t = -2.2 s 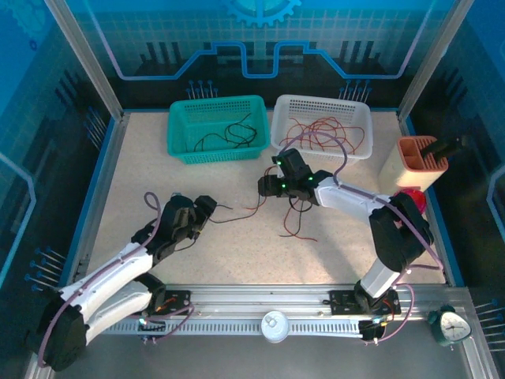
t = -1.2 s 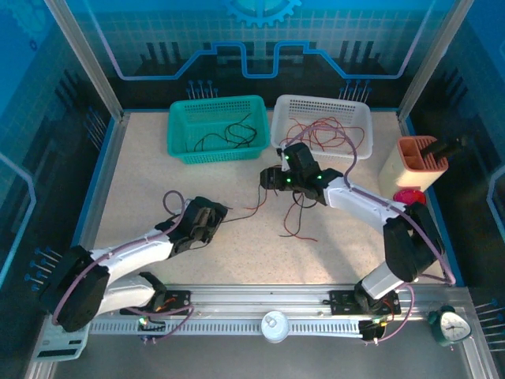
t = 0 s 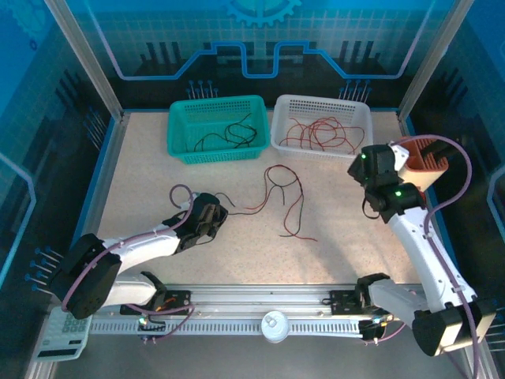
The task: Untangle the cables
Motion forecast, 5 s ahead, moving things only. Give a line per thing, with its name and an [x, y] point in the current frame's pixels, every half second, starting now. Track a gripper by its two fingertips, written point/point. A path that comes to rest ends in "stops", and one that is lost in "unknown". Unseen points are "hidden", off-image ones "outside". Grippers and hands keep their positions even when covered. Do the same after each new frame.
black cable: [249, 205] [265, 186] [273, 164] [252, 130] [226, 129] [209, 137] [208, 141] stops
robot's left gripper: [224, 212]/[224, 212] [240, 183]/[240, 182] [260, 150]/[260, 149] [240, 108]/[241, 108] [211, 94]/[212, 94] [189, 111]/[207, 103] [184, 110]/[205, 100] [196, 163]/[215, 153] [194, 183]/[212, 171] stops
robot's right gripper: [362, 163]/[385, 178] [393, 188]/[418, 211] [396, 190]/[420, 214] [387, 181]/[411, 204] [377, 174]/[401, 195] [357, 166]/[375, 178] [315, 171]/[330, 177] [281, 169]/[293, 171] [267, 170]/[276, 169] [268, 175]/[275, 173] [263, 178]/[268, 177]

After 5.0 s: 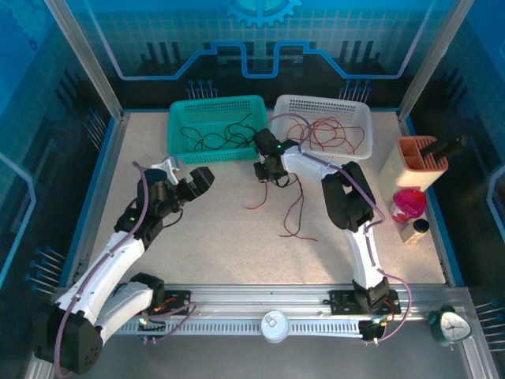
black cable: [289, 193] [289, 193] [289, 193] [289, 193] [289, 193] [289, 193] [289, 193] [289, 193] [288, 194] [271, 178] [273, 164]
red cable: [282, 200] [282, 200] [282, 200] [282, 200] [282, 200] [282, 200] [282, 200] [282, 200] [283, 201] [275, 188] [275, 172]
robot's left gripper: [194, 184]/[212, 173] [194, 184]/[211, 173] [194, 185]/[211, 173] [194, 185]/[211, 173] [193, 185]/[211, 173] [193, 185]/[211, 173] [193, 185]/[210, 172] [193, 185]/[210, 172] [193, 185]/[210, 172] [199, 180]/[216, 169] [217, 171]/[229, 160]
robot's right gripper: [263, 178]/[268, 177] [263, 177]/[268, 176] [262, 179]/[270, 177] [262, 179]/[271, 177] [265, 175]/[274, 174] [266, 194]/[275, 192] [263, 190]/[271, 188] [263, 189]/[270, 188] [266, 189]/[266, 188] [260, 159]/[261, 159] [270, 142]/[270, 142]

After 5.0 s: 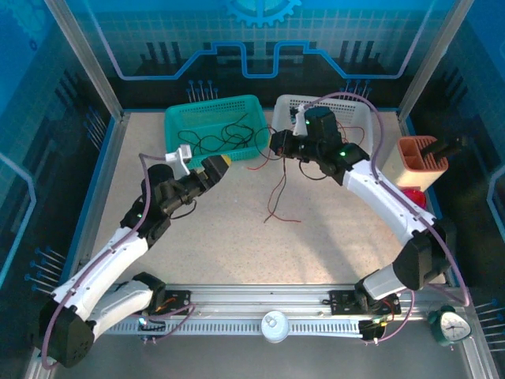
black cable: [273, 164] [268, 158] [263, 152] [260, 147] [261, 149] [262, 169] [262, 191] [261, 190] [260, 190] [260, 189] [255, 193]
red cable: [275, 172] [271, 164] [267, 156] [264, 150] [264, 151] [266, 162] [266, 176] stops
robot's left gripper: [217, 171]/[229, 160] [241, 151]/[244, 141] [254, 143]/[253, 133] [256, 139]/[256, 138] [255, 136]/[255, 136] [255, 125]/[256, 125] [256, 128]/[256, 128] [258, 123]/[259, 123] [261, 125]/[261, 125] [264, 125]/[264, 125] [263, 124]/[266, 124]
robot's right gripper: [270, 142]/[270, 142] [268, 129]/[268, 129] [265, 124]/[265, 124] [264, 125]/[264, 125] [264, 127]/[264, 127] [268, 134]/[276, 138] [286, 134]/[303, 131] [260, 155]/[275, 141] [248, 158]/[263, 143] [250, 151]/[254, 148] [252, 148]/[253, 147]

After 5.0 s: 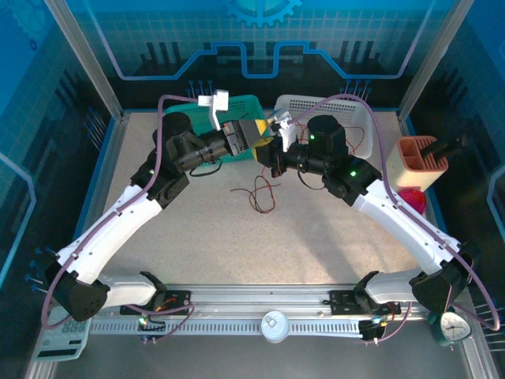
black cable: [255, 193] [258, 188] [270, 187] [271, 185] [266, 180] [264, 173] [264, 175] [264, 177] [265, 179] [268, 184] [258, 175]
red cable: [264, 174] [266, 167] [279, 156] [280, 148] [275, 139] [274, 131] [275, 131] [275, 136] [278, 138] [283, 141] [294, 144]
robot's left gripper: [263, 124]/[266, 124] [240, 117]/[254, 120] [219, 138]/[235, 140] [221, 152]/[239, 154] [225, 158]/[244, 160] [222, 152]/[239, 157] [233, 144]/[244, 151] [236, 145]/[249, 152] [250, 144]/[260, 154] [264, 150]/[264, 150] [246, 140]/[247, 140]
robot's right gripper: [252, 148]/[253, 147] [258, 140]/[259, 139] [271, 114]/[272, 114] [268, 102]/[269, 101] [261, 94]/[261, 93] [262, 85]/[262, 84] [263, 87]/[264, 87] [261, 96]/[262, 95] [265, 95]/[265, 95] [278, 98]/[279, 98] [320, 99]/[321, 99]

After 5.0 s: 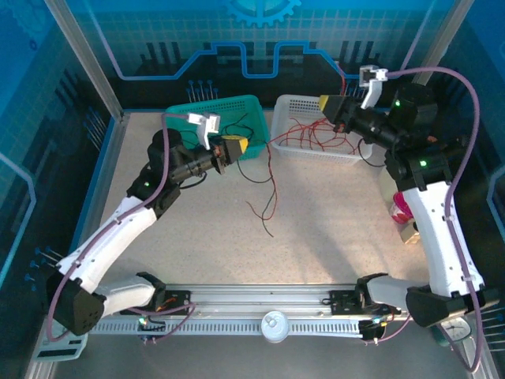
black cable: [258, 175] [256, 132] [325, 195] [314, 181] [295, 178] [287, 178] [285, 178] [273, 164] [255, 138] [235, 124] [212, 118]
red cable: [294, 144] [312, 131] [346, 175] [329, 152] [308, 144] [298, 142] [297, 141] [299, 143] [304, 145] [309, 155] [315, 171]
robot's left gripper: [246, 140]/[246, 140] [220, 106]/[221, 106] [178, 76]/[178, 76] [199, 101]/[209, 104] [239, 137]/[250, 147] [263, 150]/[277, 160] [272, 151]/[283, 159] [280, 149]/[281, 149] [248, 110]/[249, 110] [215, 96]/[216, 96] [192, 84]/[192, 84]
robot's right gripper: [321, 99]/[322, 99] [350, 117]/[351, 117] [374, 134]/[375, 134] [350, 115]/[351, 115] [316, 89]/[316, 89] [302, 91]/[303, 91] [301, 92]/[301, 92] [304, 102]/[305, 102] [327, 141]/[328, 141] [348, 164]/[348, 164] [362, 181]/[363, 181]

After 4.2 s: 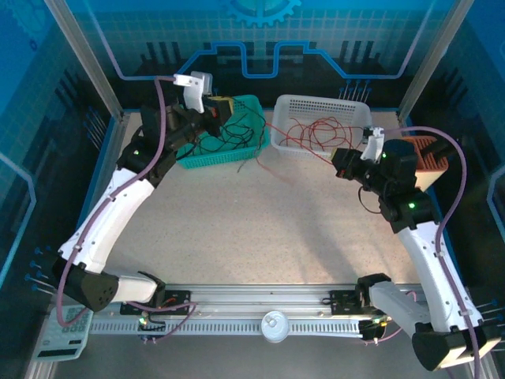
black cable: [249, 128] [226, 122] [203, 116] [194, 115] [193, 118] [190, 131] [188, 140] stops
red cable: [306, 146] [312, 162] [317, 177] [324, 184] [332, 185] [321, 169] [314, 154] [313, 139] [303, 109] [305, 87] [309, 103]
robot's left gripper: [230, 100]/[230, 100] [203, 91]/[203, 91] [188, 75]/[189, 75] [193, 62]/[193, 62] [199, 64]/[199, 64] [187, 77]/[214, 77] [178, 68]/[208, 67] [178, 91]/[207, 90] [176, 110]/[204, 107] stops
robot's right gripper: [334, 151]/[335, 151] [355, 175]/[355, 175] [361, 181]/[362, 182] [358, 170]/[359, 171] [355, 160]/[356, 160] [340, 140]/[341, 140] [329, 117]/[330, 117] [327, 97]/[328, 96] [312, 64]/[313, 64] outside [319, 19]/[320, 19]

